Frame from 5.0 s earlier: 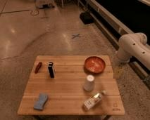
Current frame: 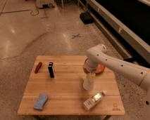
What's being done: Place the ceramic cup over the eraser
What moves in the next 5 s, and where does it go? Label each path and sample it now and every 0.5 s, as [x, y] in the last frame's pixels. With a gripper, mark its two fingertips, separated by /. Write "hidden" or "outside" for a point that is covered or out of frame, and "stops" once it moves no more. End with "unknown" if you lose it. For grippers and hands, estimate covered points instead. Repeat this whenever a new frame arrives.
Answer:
white ceramic cup: [89, 83] [87, 81] [85, 79] [84, 77] [82, 75] [80, 73] [79, 71] [77, 69] [75, 67] [74, 65] [72, 63]
robot's right gripper: [89, 81]/[83, 68] [88, 80]/[83, 67] [87, 80]/[82, 67] [87, 79]/[81, 67] [87, 80]/[81, 67] [86, 78]/[83, 71] [85, 76]/[85, 75] [82, 74]/[80, 71] [79, 67]/[78, 66] [75, 63]/[75, 62] [69, 59]/[68, 58]

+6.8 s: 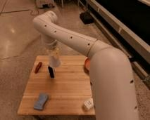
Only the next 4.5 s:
white ceramic cup: [55, 60] [52, 61] [53, 62] [51, 60] [50, 60] [50, 60] [50, 61] [50, 63] [50, 65] [50, 67]
robot's right gripper: [51, 57]/[50, 56] [49, 58]/[48, 57] [50, 58]/[49, 58] [48, 56]/[47, 55] [47, 56]/[46, 56] [46, 58]/[46, 58] [49, 58]/[48, 58] [48, 60]/[47, 60] [50, 63]/[45, 61] [52, 66]/[43, 61]

